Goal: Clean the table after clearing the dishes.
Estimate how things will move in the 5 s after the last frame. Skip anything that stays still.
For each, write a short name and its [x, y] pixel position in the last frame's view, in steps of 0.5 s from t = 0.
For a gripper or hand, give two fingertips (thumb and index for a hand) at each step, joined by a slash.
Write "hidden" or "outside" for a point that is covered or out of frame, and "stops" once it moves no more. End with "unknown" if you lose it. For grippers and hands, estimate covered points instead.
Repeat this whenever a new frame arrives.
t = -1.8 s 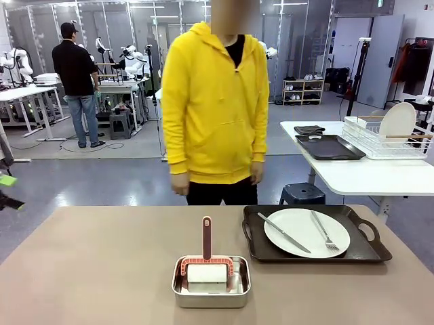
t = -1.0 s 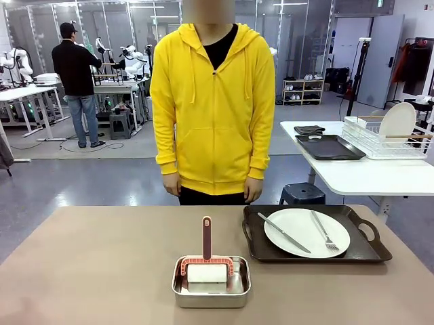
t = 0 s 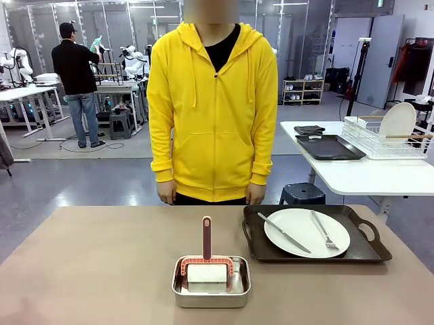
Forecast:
dark serving tray: [313, 233] [313, 233] [313, 233] [301, 228] [276, 206] [260, 181] [287, 159] [315, 137] [323, 141] [328, 144] [330, 145]
white plate: [307, 233] [307, 233] [307, 233] [297, 227] [275, 205] [261, 180] [289, 158] [318, 137] hidden hidden [329, 144]
silver knife: [284, 233] [284, 233] [284, 233] [278, 230] [261, 209] [252, 184] [285, 162] [318, 140] hidden hidden [332, 148]
silver fork: [324, 232] [324, 232] [324, 232] [313, 225] [287, 202] [268, 177] [293, 156] [318, 135] hidden hidden [327, 143]
hand on the left: [174, 200]/[172, 205] [190, 196]/[189, 202] [233, 209]/[230, 217] [236, 212]/[231, 221] [219, 200]/[214, 207] [214, 185]/[209, 189] [263, 165]/[258, 170] [311, 146]/[307, 151] [319, 147]/[315, 152] [320, 149]/[317, 154] outside
hand on the right: [248, 200]/[250, 206] [301, 191]/[308, 196] [347, 213]/[355, 215] [330, 207]/[339, 208] [290, 185]/[298, 185] [260, 162]/[267, 162] [277, 145]/[282, 145] [293, 128]/[298, 129] outside outside outside
robot's right gripper: outside outside outside outside outside outside outside [335, 191]/[316, 177] [306, 221]/[287, 220] [308, 222]/[289, 222] [299, 219]/[283, 222]

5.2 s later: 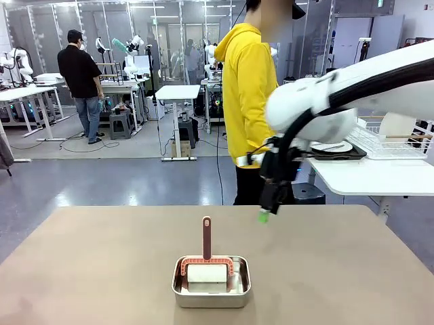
hand on the left: outside [304, 163]/[302, 167] [329, 148]/[332, 150] outside outside outside outside outside outside outside outside
robot's right gripper: [276, 215]/[264, 222] [242, 221]/[237, 230] [225, 221]/[223, 231] [218, 224]/[217, 236] [218, 227]/[218, 238] [219, 228]/[218, 238] [217, 227]/[217, 237] [216, 226]/[215, 236] [212, 228]/[210, 239] [210, 228]/[208, 239] [209, 234]/[208, 240]

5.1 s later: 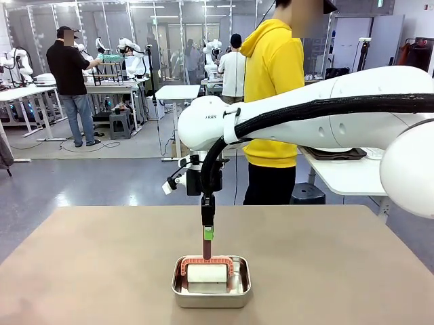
pink lint roller: [207, 259] [207, 258] [207, 257] [228, 231] [247, 211] [256, 216] [265, 221] [266, 221] [271, 222] [269, 228] [268, 233]
silver fork: hidden hidden hidden hidden [327, 143] hidden hidden hidden [325, 100] [323, 103] [321, 105]
hand on the left: outside outside outside outside [319, 144]/[323, 146] outside outside outside [323, 100]/[325, 102] [319, 101]/[321, 104] [316, 102]/[318, 105]
robot's right gripper: [209, 235]/[208, 239] [208, 237]/[208, 238] [209, 235]/[208, 237] [221, 201]/[220, 203] [262, 188]/[258, 189] [282, 205]/[276, 204] [282, 205]/[276, 204] [282, 206]/[276, 204] [292, 212]/[286, 208] [289, 223]/[284, 219] [286, 226]/[282, 222]

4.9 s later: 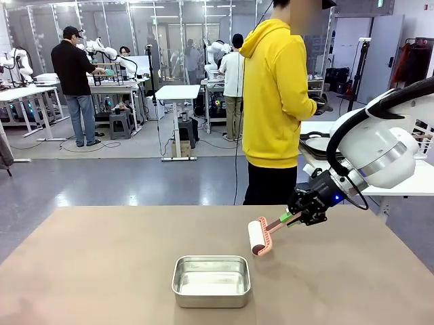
pink lint roller: [267, 232] [270, 236] [277, 240] [299, 239] [329, 240] [360, 240] [377, 236] [375, 228] stops
white plate: [329, 144] [329, 144] [329, 144] [329, 144] [329, 144] [329, 144] [329, 144] [328, 139] [325, 125] [328, 127] [340, 129]
silver fork: [321, 105] hidden hidden [326, 90] [339, 102] [353, 114] [361, 121] stops
dark gray cloth: [321, 105] [318, 109] [315, 112] hidden hidden hidden hidden [316, 115] [323, 115] [325, 123] [334, 114]
hand on the left: [316, 102]/[318, 105] outside outside [322, 93]/[325, 90] [327, 109]/[327, 109] [332, 126]/[329, 127] [333, 141]/[330, 145] [333, 141]/[331, 147] [334, 123]/[332, 129] [332, 121]/[331, 128] [338, 125]/[341, 129]
hand on the right: [321, 102]/[325, 106] [317, 105]/[322, 109] [313, 108]/[319, 112] outside outside outside outside outside [319, 110]/[325, 114] outside [323, 110]/[333, 112]
robot's right gripper: [287, 225]/[282, 221] [286, 232]/[281, 228] [295, 232]/[291, 228] [318, 233]/[314, 228] [351, 234]/[346, 229] [387, 233]/[382, 229] [401, 229]/[396, 225] [400, 216]/[395, 212] stops

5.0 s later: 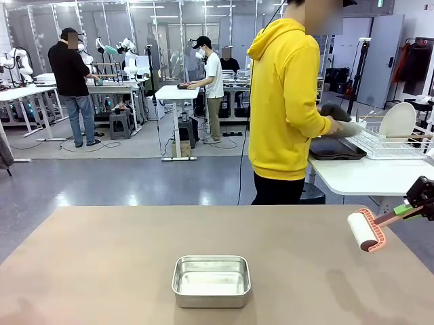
pink lint roller: [374, 226] [362, 227] [311, 222] [257, 239] [234, 252] [222, 250] [218, 251] [215, 255] [218, 255] [218, 258] [218, 259]
white plate: [340, 129] [337, 129] hidden [334, 127] [332, 123] [346, 115] [365, 118] [383, 124] [390, 125] stops
dark gray cloth: [334, 114] [324, 119] hidden [325, 118] [333, 113] [328, 123] hidden hidden hidden hidden hidden
hand on the left: [338, 125]/[341, 129] [336, 122]/[338, 128] outside [332, 121]/[336, 125] [330, 119]/[333, 124] [345, 111]/[350, 117] outside outside outside [337, 152]/[333, 159] [323, 156]/[319, 161]
robot's right gripper: [401, 217]/[396, 213] [399, 218]/[394, 213] [321, 204]/[316, 204] [268, 207]/[264, 209] [235, 228]/[233, 232] [221, 222]/[220, 225] [221, 223]/[220, 227] [216, 230]/[214, 234] [221, 231]/[220, 235] [219, 235]/[219, 239] [219, 237]/[219, 241]

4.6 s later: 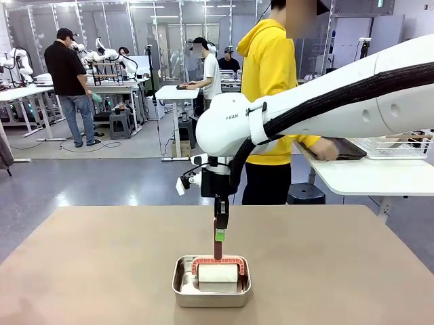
hand on the left: [337, 152]/[333, 159] [320, 156]/[315, 162] [303, 161]/[298, 164] [282, 166]/[277, 168] [247, 174]/[242, 178] [211, 183]/[208, 188] [189, 186]/[188, 191] [181, 187]/[180, 191] [190, 192]/[189, 197] [177, 194]/[176, 200] [173, 197]/[171, 202]
hand on the right: outside outside outside outside outside [253, 171]/[254, 175] [248, 177]/[249, 182] [245, 187]/[245, 192] [260, 194]/[260, 199] [252, 198]/[252, 203] [245, 198]/[247, 204]
robot's right gripper: [219, 237]/[219, 240] [219, 237]/[219, 241] [219, 236]/[220, 242] [221, 226]/[222, 239] [219, 216]/[221, 233] [220, 214]/[221, 232] [219, 214]/[221, 231] [216, 211]/[216, 226] [232, 173]/[226, 170] [296, 171]/[303, 150] [413, 187]/[420, 163]

